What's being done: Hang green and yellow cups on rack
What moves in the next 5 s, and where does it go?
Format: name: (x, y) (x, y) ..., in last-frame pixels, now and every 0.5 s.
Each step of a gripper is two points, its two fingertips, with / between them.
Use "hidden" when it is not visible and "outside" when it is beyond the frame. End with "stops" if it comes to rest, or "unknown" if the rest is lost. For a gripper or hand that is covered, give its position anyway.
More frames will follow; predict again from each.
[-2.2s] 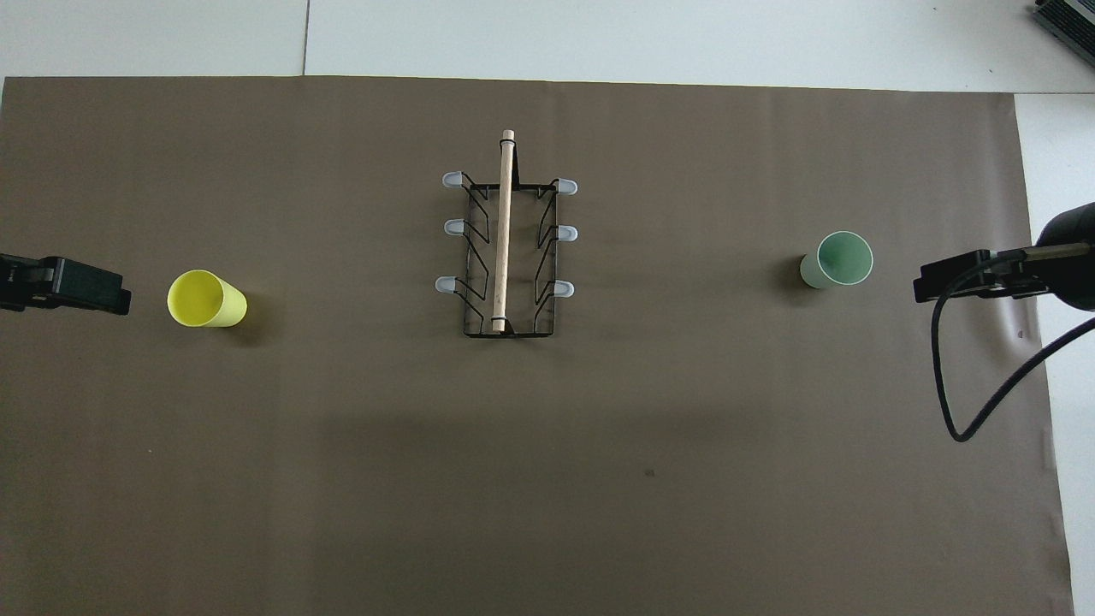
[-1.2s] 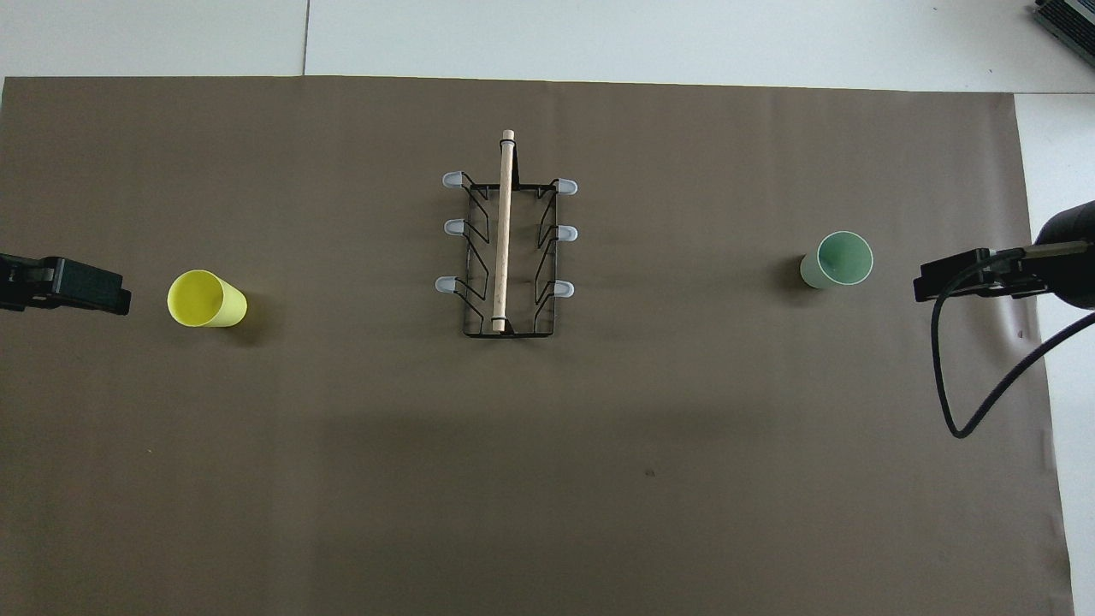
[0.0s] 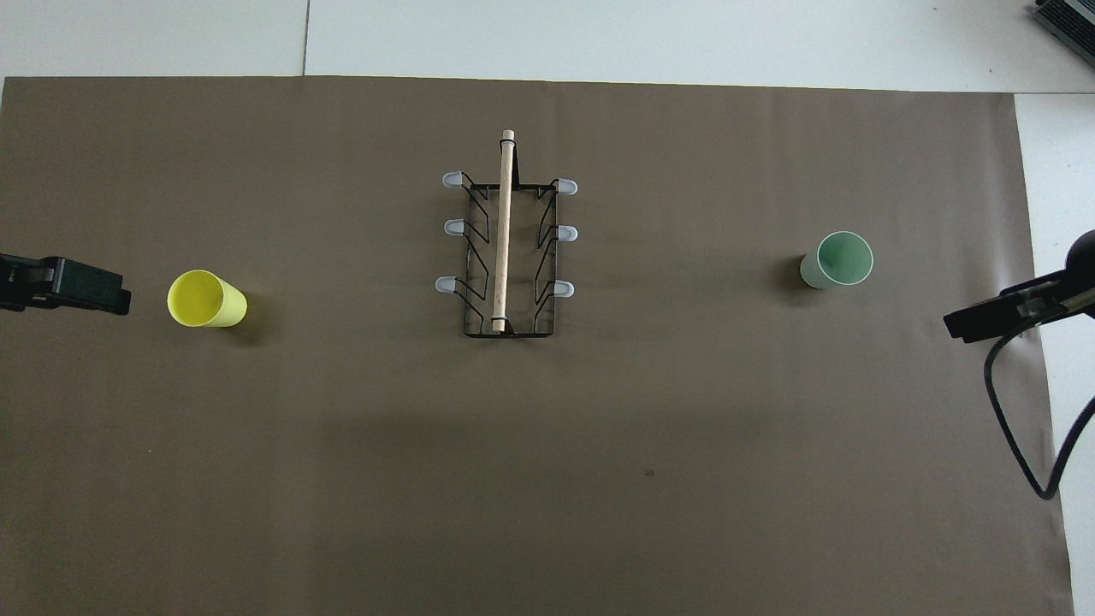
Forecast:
robot's left gripper: (119, 303)/(20, 301) (119, 303)/(20, 301) (119, 303)/(20, 301) (119, 303)/(20, 301) (119, 303)/(20, 301) (119, 303)/(20, 301) (123, 315)/(25, 312) (127, 320)/(34, 323) (67, 269)/outside (78, 271)/(47, 334) (81, 314)/(79, 381)
robot's right gripper: (1043, 295)/(957, 326) (1007, 265)/(943, 328) (932, 237)/(905, 312) (875, 228)/(870, 296) (811, 234)/(815, 297) (793, 236)/(800, 296) (802, 233)/(812, 292) (810, 228)/(824, 286) (819, 233)/(833, 289) (835, 241)/(846, 281) (837, 235)/(848, 275)

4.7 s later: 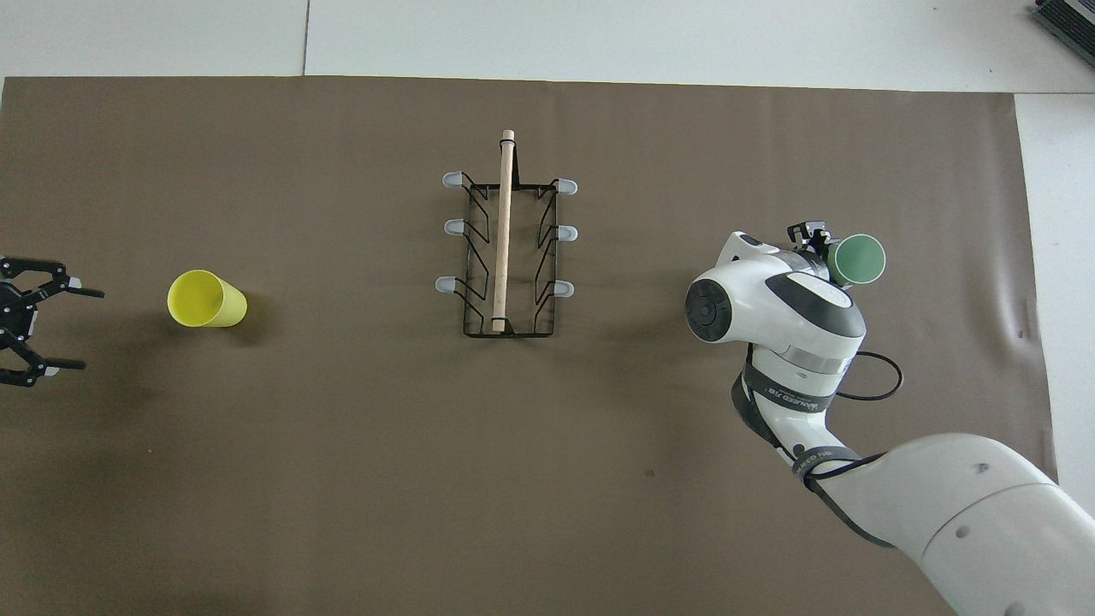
green cup: (852, 260) (855, 253) hidden (744, 255) (689, 227) (665, 211) (630, 207) (583, 238) (559, 255) (556, 242) (558, 244)
robot's left gripper: (94, 293)/(75, 358) (85, 324)/(82, 391) (78, 314)/(92, 380) (126, 329)/(152, 382) (159, 307)/(190, 358) (169, 299)/(202, 349) (180, 296)/(215, 343) (183, 286)/(219, 333) (200, 277)/(237, 324) (212, 273)/(249, 319) (213, 272)/(240, 304)
robot's right gripper: (835, 241)/(846, 281) (838, 232)/(845, 274) (805, 241)/(798, 286) (750, 238)/(728, 278) (683, 204)/(651, 237) (656, 198)/(626, 229) (634, 194)/(600, 218) (574, 235)/(537, 256) (563, 243)/(525, 264) (560, 227)/(521, 248) (562, 233)/(524, 253)

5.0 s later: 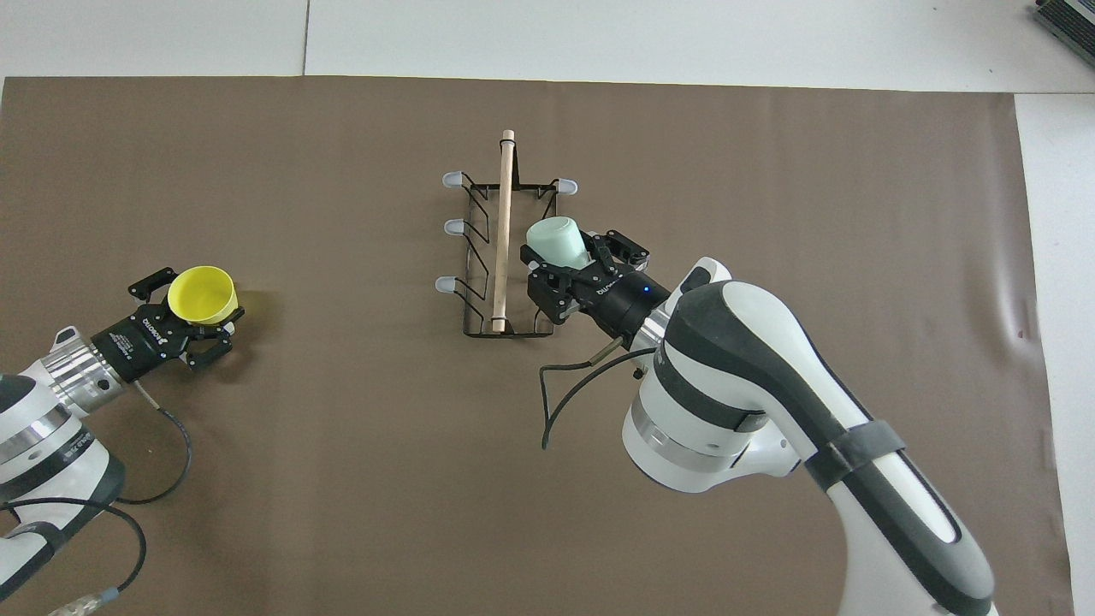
yellow cup: (204, 296) (178, 280) (160, 262) (148, 252) (131, 247) (127, 245) hidden hidden (291, 270) (348, 260) (392, 264)
green cup: (558, 245) (556, 273) (558, 290) (558, 296) stops
robot's left gripper: (212, 271)/(239, 304) (188, 253)/(209, 291) (154, 231)/(165, 273) (157, 218)/(150, 260) (133, 210)/(108, 248) (119, 202)/(80, 238) (156, 220)/(112, 258) (219, 236)/(191, 284) (275, 244)/(248, 293) (363, 237)/(339, 282) (388, 237)/(365, 281)
robot's right gripper: (562, 234)/(524, 254) (560, 256)/(522, 276) (559, 277)/(524, 300) (562, 278)/(524, 301) (570, 288)/(520, 315) (597, 277)/(540, 303) (654, 236)/(594, 272) (703, 195)/(645, 242) (742, 165)/(695, 224) (779, 168)/(758, 239) (871, 198)/(867, 271)

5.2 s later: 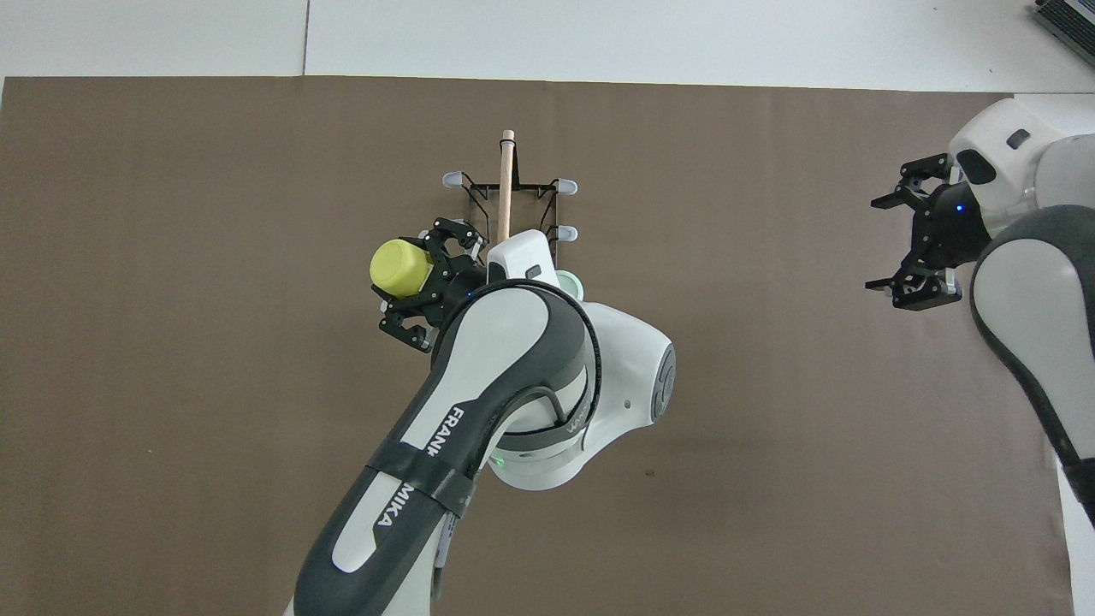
yellow cup: (402, 269) (409, 277) (418, 282) (428, 285) (434, 287) (447, 289) hidden hidden (450, 293) stops
robot's left gripper: (398, 241)/(375, 285) (407, 250)/(383, 293) (416, 256)/(392, 299) (425, 259)/(400, 300) (431, 261)/(407, 302) (446, 259)/(414, 314) (448, 250)/(412, 313) (393, 198)/(360, 267) (284, 141)/(248, 213) (203, 128)/(159, 193) (135, 135)/(76, 189)
robot's right gripper: (880, 207)/(875, 282) (866, 254)/(840, 319) (916, 289)/(853, 329) (908, 334)/(824, 346) (925, 337)/(838, 338) (919, 309)/(832, 311) (923, 291)/(836, 292) (939, 274)/(849, 271) (941, 273)/(850, 270) (949, 271)/(857, 269) (945, 263)/(854, 259)

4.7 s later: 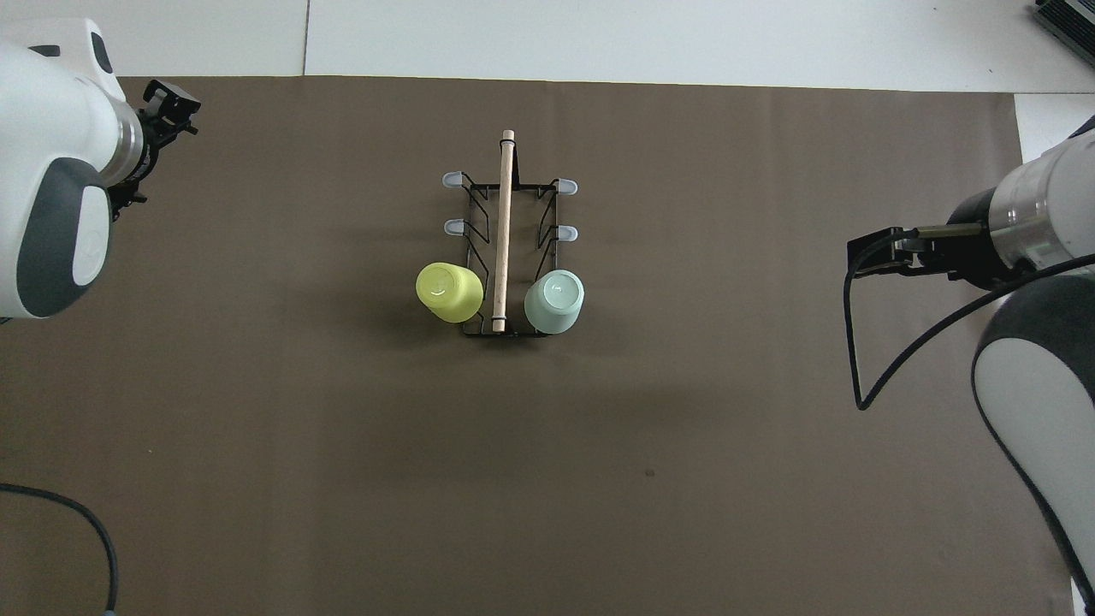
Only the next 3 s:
robot's left gripper: (168, 129)/(120, 191) (149, 158)/(77, 198) (137, 257)/(44, 264) (109, 305)/(7, 308) (113, 307)/(12, 310) (130, 299)/(32, 301) (127, 296)/(29, 299)

